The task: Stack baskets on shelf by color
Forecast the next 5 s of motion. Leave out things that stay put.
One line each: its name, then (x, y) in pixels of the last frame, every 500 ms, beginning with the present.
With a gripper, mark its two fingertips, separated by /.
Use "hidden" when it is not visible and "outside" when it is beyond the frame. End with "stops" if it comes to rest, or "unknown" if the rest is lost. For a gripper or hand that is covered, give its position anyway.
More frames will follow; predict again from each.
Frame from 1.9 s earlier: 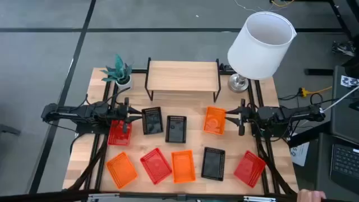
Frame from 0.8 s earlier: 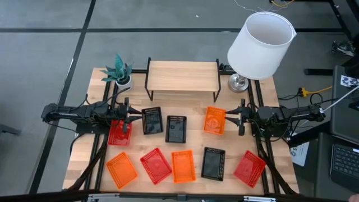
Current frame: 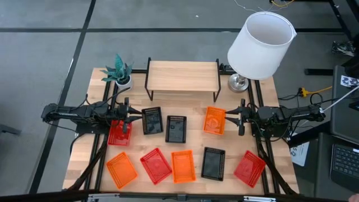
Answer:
robot's left gripper: (143, 114)/(143, 117) (143, 114)/(143, 117) (143, 114)/(143, 117) (143, 114)/(143, 117) (143, 114)/(143, 117) (143, 114)/(143, 117) (143, 114)/(143, 117) (143, 114)/(143, 117) (143, 107)/(143, 110) stops
robot's right gripper: (225, 118)/(225, 113) (225, 118)/(225, 113) (225, 118)/(225, 113) (225, 118)/(225, 113) (225, 118)/(225, 113) (225, 118)/(225, 113) (225, 118)/(225, 113) (225, 118)/(225, 113) (225, 117)/(225, 112) (256, 126)/(251, 120) (219, 136)/(218, 131)

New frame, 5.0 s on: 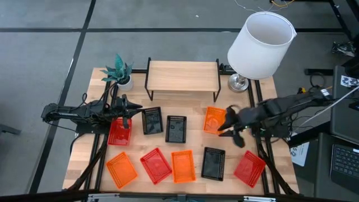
orange plastic basket: (215, 121) (215, 121) (215, 121) (213, 121) (196, 119) (186, 53) (183, 63) (186, 69) (185, 73) stops
robot's right gripper: (219, 136)/(218, 131) (214, 139)/(214, 134) (213, 135)/(213, 130) (210, 134)/(210, 133) (198, 132)/(198, 132) (180, 70)/(180, 70) (183, 78)/(183, 78) (185, 83)/(185, 83) (184, 88)/(184, 86) (182, 89)/(182, 84) (196, 107)/(197, 102)

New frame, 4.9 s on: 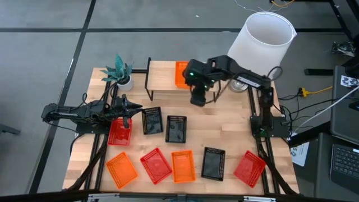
red plastic basket: (250, 169) (250, 169) (250, 169) (250, 169) (235, 154) (220, 138) (215, 131) (215, 132) (215, 132) (212, 126) (207, 96)
black plastic basket: (213, 164) (213, 164) (213, 164) (213, 164) (207, 161) (202, 158) stops
robot's right gripper: (194, 97)/(195, 93) (231, 138)/(232, 133) (248, 159)/(249, 155) (249, 166)/(252, 163) (230, 151)/(232, 148) (209, 135)/(210, 132) (213, 141)/(213, 137) (214, 147)/(214, 142) (214, 148)/(214, 144) (217, 141)/(217, 141) (208, 107)/(208, 107)

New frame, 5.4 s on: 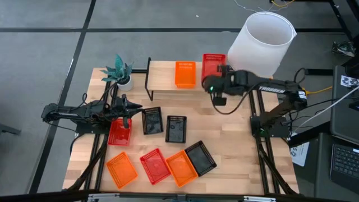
red plastic basket: (213, 69) (210, 71) (208, 73) stops
robot's right gripper: (215, 84)/(215, 84) (213, 86)/(213, 86) (211, 87)/(211, 87) (210, 87)/(210, 86) (209, 86)/(209, 83) (211, 88)/(212, 85) (212, 89)/(212, 85) (213, 87)/(214, 84) (212, 81)/(213, 78) (209, 83)/(210, 79) (208, 79)/(210, 76)

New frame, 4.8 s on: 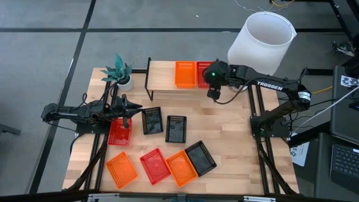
black plastic basket: (152, 121) (152, 121) (152, 121) (152, 121) (152, 121) (152, 121) (154, 115) (156, 106) (162, 90) (158, 70) (160, 73)
robot's left gripper: (143, 106)/(143, 109) (143, 107)/(143, 110) (145, 117)/(144, 119) (158, 120)/(158, 123) (157, 133)/(158, 136) (155, 132)/(156, 137) (154, 133)/(155, 138) (154, 134)/(154, 134) (162, 101)/(162, 101) (159, 82)/(159, 82) (161, 87)/(161, 87)
robot's right gripper: (210, 81)/(211, 78) (210, 87)/(212, 83) (233, 112)/(235, 108) (227, 123)/(228, 120) (227, 127)/(228, 124) stops

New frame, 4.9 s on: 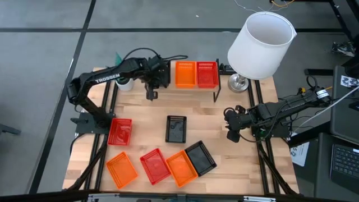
red plastic basket: (120, 132) (120, 132) (120, 132) (120, 132) (120, 132) (120, 132) (120, 132) (120, 132) (122, 132) (132, 133) (150, 126)
robot's left gripper: (160, 86)/(160, 86) (161, 86)/(161, 87) (161, 85)/(161, 87) (161, 84)/(161, 87) (161, 85)/(162, 89) (162, 82)/(162, 87) (162, 84)/(164, 89) (138, 123)/(139, 128) (115, 132)/(117, 137) (134, 128)/(136, 132) (167, 118)/(168, 123)

